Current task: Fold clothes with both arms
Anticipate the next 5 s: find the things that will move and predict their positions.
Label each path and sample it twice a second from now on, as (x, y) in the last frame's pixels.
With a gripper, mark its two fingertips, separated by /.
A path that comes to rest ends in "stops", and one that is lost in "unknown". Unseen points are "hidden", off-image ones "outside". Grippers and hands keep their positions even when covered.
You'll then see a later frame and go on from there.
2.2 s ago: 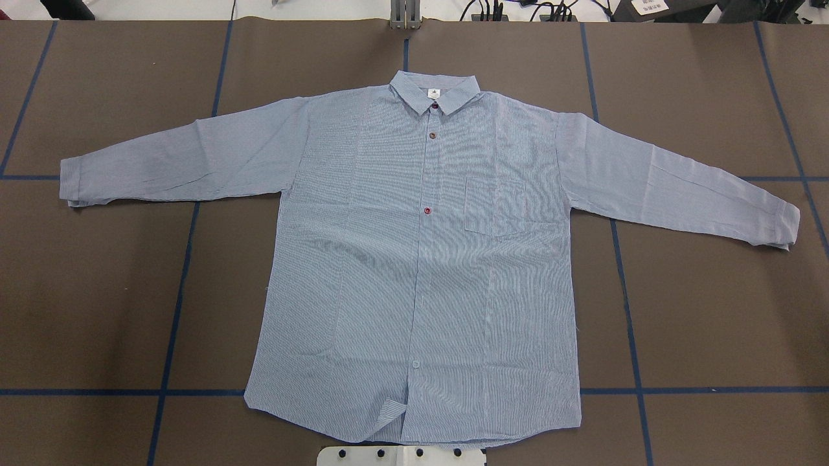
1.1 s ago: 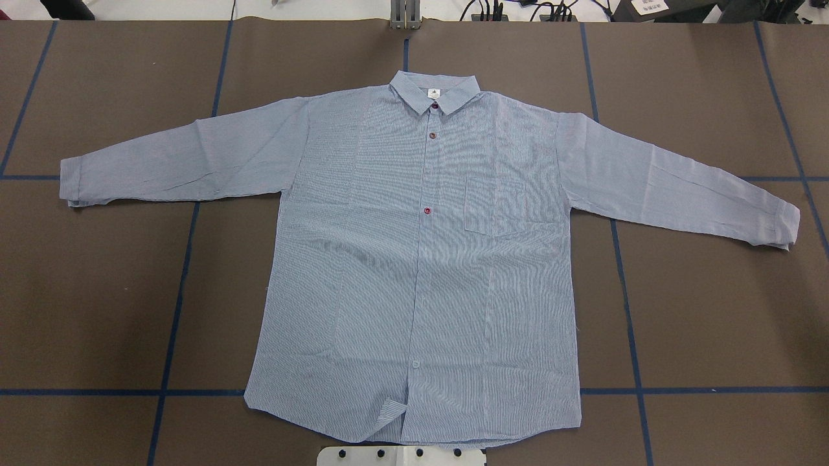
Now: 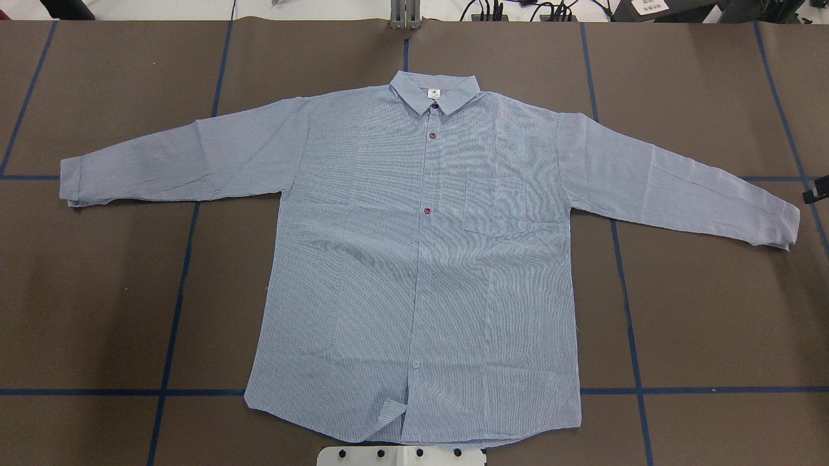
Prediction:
light blue striped shirt: (425, 246) (425, 246) (425, 246) (425, 246) (425, 246) (425, 246) (423, 246) (412, 247) (403, 248) stops
robot's right gripper: (804, 201)/outside (779, 212)/(821, 214) (772, 225)/(814, 227) (770, 231)/(807, 233) (774, 232)/(791, 233) (777, 226)/(777, 226) (740, 194)/(741, 194) (593, 144)/(593, 144) (432, 123)/(432, 123) (382, 149)/(382, 149) (331, 166)/(344, 160)

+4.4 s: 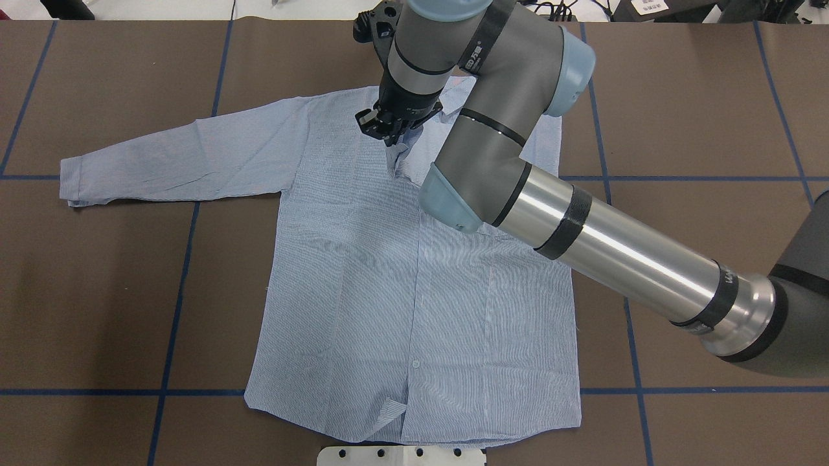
robot's left gripper: outside outside outside outside outside/(39, 166) (43, 194)/(81, 183) (50, 193)/(80, 185) (69, 188)/(70, 188) (81, 178)/(82, 178) (151, 113)/(151, 113) (231, 74)/(231, 74)
robot's right gripper: (389, 142)/(389, 141) (352, 165)/(360, 162) (294, 169)/(336, 156) (311, 161)/(363, 150) (397, 124)/(450, 120) (426, 114)/(479, 112) (427, 116)/(480, 115) (430, 118)/(483, 117) (444, 124)/(496, 123) (496, 138)/(549, 138) (558, 144)/(614, 147)

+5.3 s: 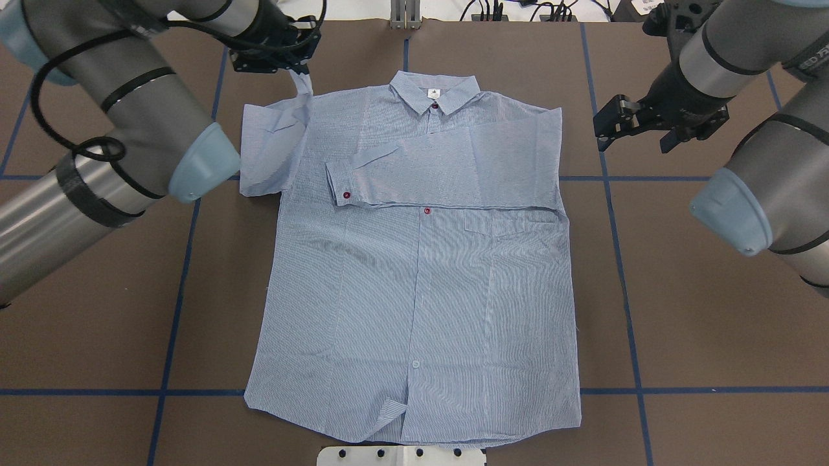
robot's left gripper: (307, 69)/(308, 69) (383, 65)/(383, 65) (414, 75)/(415, 75) (431, 109)/(432, 109) (465, 187)/(466, 187) (500, 218)/(511, 214) (482, 224)/(529, 208) (399, 218)/(449, 198) (338, 219)/(387, 198) (314, 226)/(362, 205) (303, 227)/(352, 206)
robot's right gripper: (603, 147)/(661, 148) (642, 148)/(699, 146) (646, 147)/(704, 145) (647, 147)/(704, 145) (644, 149)/(701, 148) (638, 150)/(694, 150) (638, 151)/(694, 152) (633, 186)/(688, 187) (579, 254)/(630, 260) (548, 311)/(600, 317) (541, 370)/(593, 376)

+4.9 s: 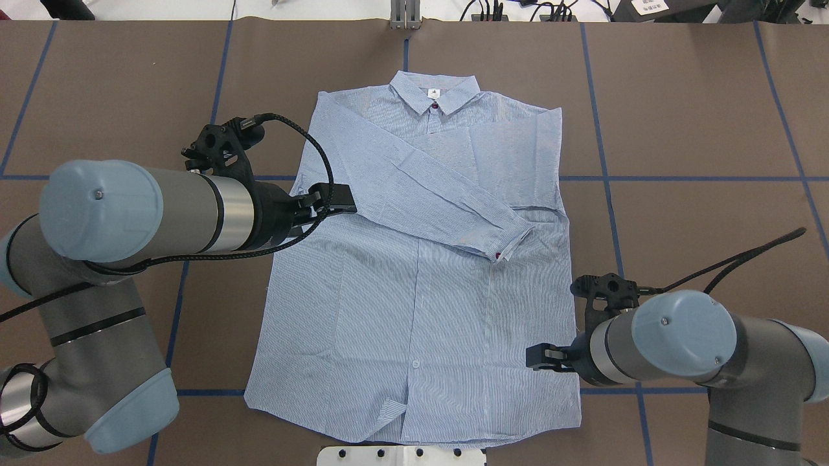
robot's left gripper: (303, 227)/(352, 206) (303, 229)/(352, 208) (302, 229)/(351, 207) (301, 229)/(350, 207) (300, 228)/(349, 207) (300, 228)/(349, 207) (300, 228)/(349, 207) (300, 228)/(349, 207) (300, 227)/(349, 206) (298, 227)/(347, 205) (282, 236)/(332, 215)
robot's right gripper: (537, 363)/(590, 369) (561, 398)/(613, 405) (559, 417)/(609, 424) (556, 420)/(595, 425) (557, 419)/(593, 424) (559, 417)/(589, 421) (557, 416)/(586, 420) (562, 417)/(588, 421) (566, 418)/(586, 421) (575, 418)/(575, 418) (572, 410)/(573, 410)

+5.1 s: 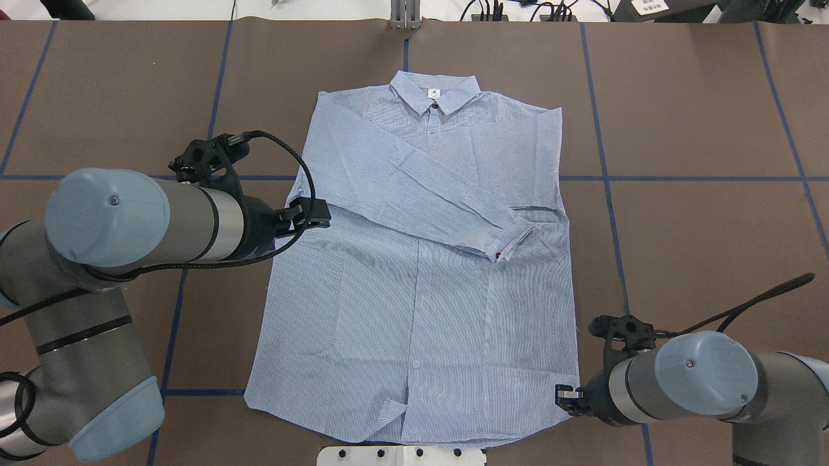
robot's left gripper: (276, 242)/(325, 221) (235, 313)/(286, 297) (231, 370)/(282, 353) (241, 398)/(284, 381) (240, 397)/(273, 384) (235, 393)/(267, 379) (238, 391)/(262, 381) (240, 392)/(262, 383) (252, 387)/(254, 386) (253, 383)/(253, 382) (240, 384)/(240, 384)
robot's right gripper: (571, 409)/(572, 409) (568, 403)/(569, 403) (563, 397)/(563, 397) (563, 393)/(563, 393) (566, 388)/(567, 388) (570, 381)/(570, 381) (572, 380)/(572, 380) (572, 379)/(573, 379) (574, 376)/(575, 376) stops

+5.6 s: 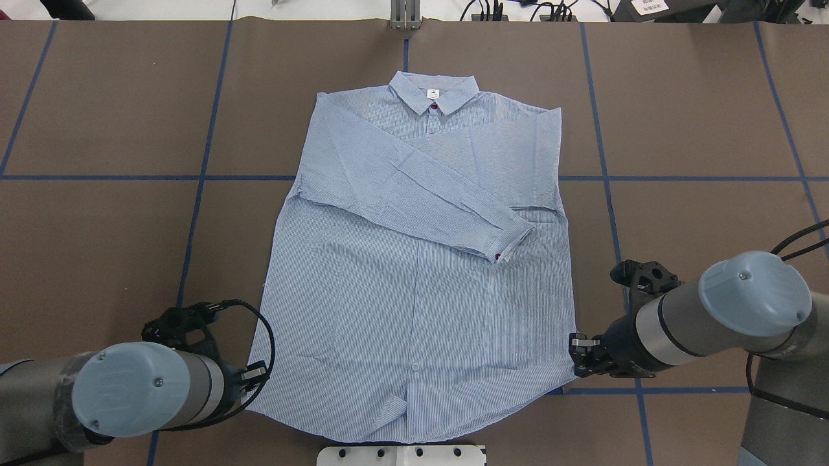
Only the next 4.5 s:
light blue striped shirt: (421, 267) (417, 278) (413, 290) (411, 303) (408, 317) (406, 313) (403, 282) (400, 256) (399, 249) (395, 239)
robot's left gripper: (241, 388)/(241, 388) (225, 404)/(226, 404) (238, 436)/(238, 436) (226, 463)/(227, 463) outside outside (223, 395)/(223, 395) (203, 325)/(204, 325) (222, 277)/(222, 277) (208, 221)/(208, 221)
robot's right gripper: (577, 370)/(578, 370) (590, 355)/(591, 355) (595, 362)/(596, 362) (606, 385)/(607, 385) (618, 427)/(619, 427) (623, 409)/(624, 409) (610, 343)/(611, 343) (593, 280)/(594, 280) (558, 209)/(558, 209) (547, 158)/(547, 158)

